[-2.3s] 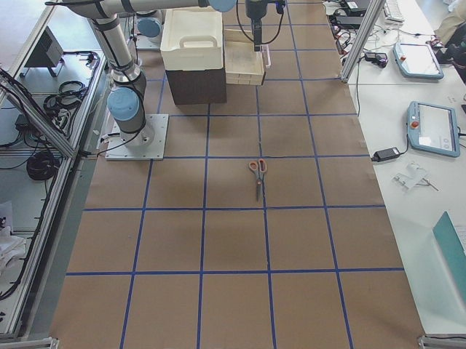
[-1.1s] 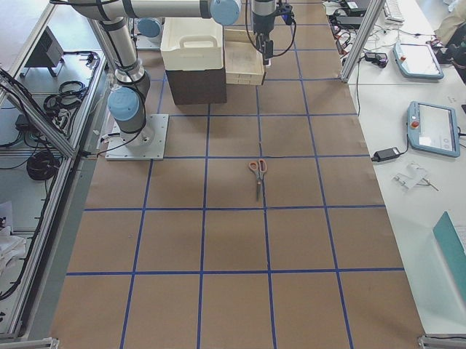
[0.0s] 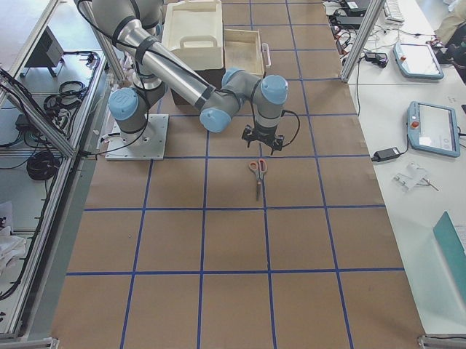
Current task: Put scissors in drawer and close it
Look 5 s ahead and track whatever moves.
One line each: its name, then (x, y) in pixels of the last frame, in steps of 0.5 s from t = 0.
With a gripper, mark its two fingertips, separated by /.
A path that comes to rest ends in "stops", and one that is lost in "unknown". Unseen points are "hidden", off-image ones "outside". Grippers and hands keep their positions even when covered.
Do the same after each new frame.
orange-handled scissors: (258, 177) (258, 177) (258, 177) (258, 177) (258, 177) (260, 167) (265, 152) (269, 136) (266, 111) (259, 80) (251, 49)
robot's right gripper: (250, 145)/(271, 152) (251, 168)/(273, 169) (250, 175)/(270, 175) (248, 178)/(267, 177) (252, 180)/(265, 179) (255, 181)/(263, 180) (263, 179)/(271, 178) (267, 153)/(275, 152) (264, 102)/(272, 101) (257, 63)/(264, 63) (247, 48)/(254, 48)

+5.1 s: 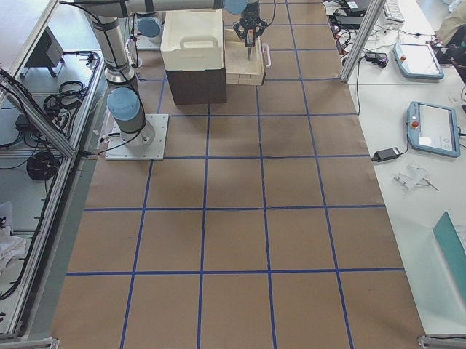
orange-handled scissors: (250, 43) (248, 44) (246, 46) (244, 47) (245, 51) stops
robot's left gripper: outside outside outside outside outside outside outside outside outside outside/(267, 7) (271, 10)/(273, 20)
robot's right gripper: (246, 46)/(253, 46) (243, 47)/(249, 47) (242, 49)/(248, 49) (241, 50)/(247, 50) (238, 49)/(250, 49) (244, 39)/(263, 38) (251, 40)/(272, 43) (249, 40)/(265, 49) (249, 35)/(255, 48) (251, 34)/(252, 48) (251, 33)/(251, 47)

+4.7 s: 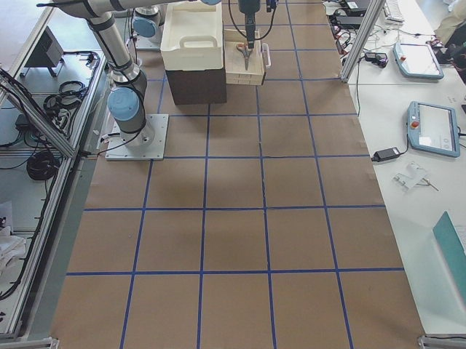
robot's left gripper: (268, 2)/(269, 12) (273, 15)/(276, 24) (276, 32)/(281, 42) (274, 45)/(280, 55) (270, 47)/(277, 57) (268, 46)/(274, 56) (265, 44)/(272, 54) (262, 42)/(269, 53) stops

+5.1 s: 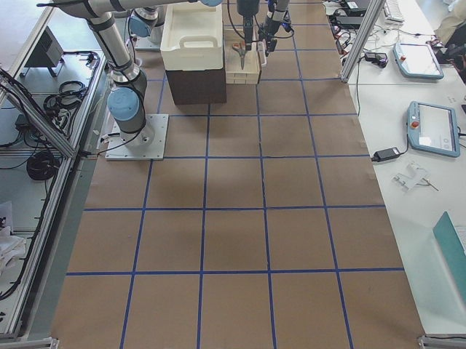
orange-handled scissors: (241, 54) (238, 53) (234, 53) (230, 53) (225, 53) hidden hidden hidden hidden hidden hidden
wooden drawer with white handle: (240, 57) (237, 56) (234, 56) (229, 56) (225, 56) (220, 56) (216, 56) (214, 56) (212, 56) stops
robot's left gripper: (260, 44)/(266, 55) (256, 43)/(263, 54) (252, 43)/(258, 54) (247, 41)/(253, 53) (244, 40)/(250, 53) (238, 41)/(244, 53) (234, 40)/(240, 54) (231, 39)/(236, 53) (233, 38)/(239, 52) (233, 40)/(238, 53) (230, 38)/(235, 52)

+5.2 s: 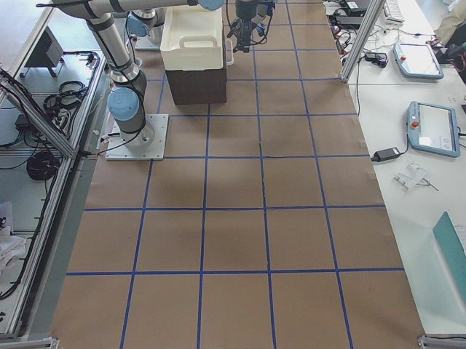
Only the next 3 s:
robot's left gripper: (228, 37)/(233, 51) (229, 36)/(234, 50) (246, 32)/(253, 44) (268, 11)/(272, 20) outside outside outside

